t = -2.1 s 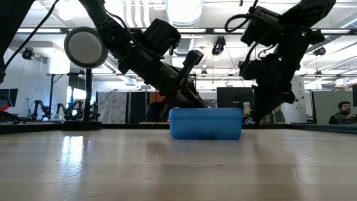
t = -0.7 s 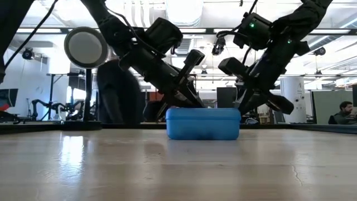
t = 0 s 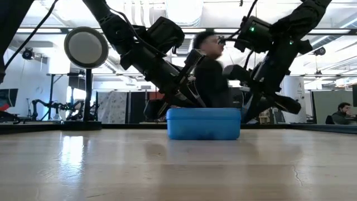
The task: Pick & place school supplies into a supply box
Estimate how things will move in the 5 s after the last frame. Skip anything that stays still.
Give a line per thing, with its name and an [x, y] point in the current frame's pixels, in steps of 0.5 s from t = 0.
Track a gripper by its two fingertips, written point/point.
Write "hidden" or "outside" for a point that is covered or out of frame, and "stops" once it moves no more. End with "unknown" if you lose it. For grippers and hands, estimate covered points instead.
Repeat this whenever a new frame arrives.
blue supply box: [204, 123] [203, 124] [203, 124] [202, 124] [200, 124] [200, 124] [200, 124] [200, 124] [198, 123] stops
robot's left gripper: [203, 116]/[203, 116] [203, 116]/[203, 116] [202, 117]/[202, 117] [200, 123]/[200, 123] [200, 124]/[200, 124] [200, 123]/[200, 123] [205, 110]/[205, 110] [202, 102]/[202, 102] [187, 102]/[187, 102] [188, 77]/[188, 77] [160, 32]/[160, 32]
robot's right gripper: [242, 124]/[242, 124] [232, 122]/[232, 122] [223, 123]/[224, 123] [221, 122]/[222, 123] [219, 127]/[220, 127] [218, 127]/[219, 128] [236, 135]/[236, 135] [224, 99]/[225, 99] [215, 119]/[215, 119] [214, 62]/[215, 63] [246, 24]/[246, 24]

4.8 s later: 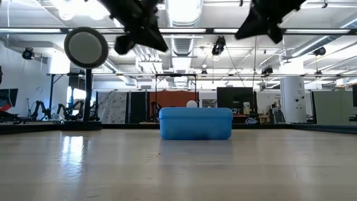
robot's left gripper: [168, 49]/[168, 49] [152, 22]/[152, 22] outside [124, 10]/[124, 10] [103, 41]/[103, 41] [88, 65]/[88, 65] [86, 48]/[86, 48] stops
robot's right gripper: [234, 40]/[234, 41] [265, 17]/[265, 17] outside [294, 14]/[293, 14] [297, 32]/[297, 32] [297, 41]/[297, 41] [278, 44]/[277, 45] [275, 55]/[275, 55] stops

